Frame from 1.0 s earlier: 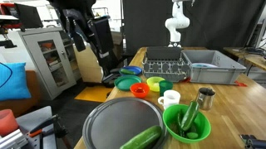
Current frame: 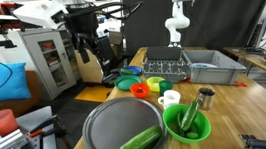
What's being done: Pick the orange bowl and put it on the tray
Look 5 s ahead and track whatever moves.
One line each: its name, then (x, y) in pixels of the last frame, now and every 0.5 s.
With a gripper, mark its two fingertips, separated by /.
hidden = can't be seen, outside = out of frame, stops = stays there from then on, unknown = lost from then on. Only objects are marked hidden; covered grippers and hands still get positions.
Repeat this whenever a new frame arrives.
orange bowl: (140, 90) (140, 90) (140, 90) (140, 90) (140, 90) (140, 90) (140, 90) (140, 90) (140, 90) (145, 91) (145, 90)
gripper: (106, 70)/(88, 63) (106, 70)/(88, 63) (119, 75)/(108, 67) (133, 84)/(124, 76) (132, 84)/(123, 75) (133, 83)/(128, 74) (135, 95)/(137, 86) (135, 100)/(142, 92) (135, 99)/(141, 94) (139, 95)/(140, 94) (140, 94)/(141, 93)

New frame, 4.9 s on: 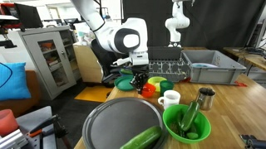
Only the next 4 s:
orange bowl: (146, 90) (139, 94) (128, 101) (116, 111) (119, 112) (118, 112) stops
gripper: (140, 94)/(141, 93) (133, 97)/(134, 96) (120, 105)/(121, 104) (105, 116)/(106, 115) (109, 118)/(111, 117) (102, 124)/(110, 119) (106, 122)/(124, 112) (112, 108)/(128, 95) (116, 96)/(128, 82)

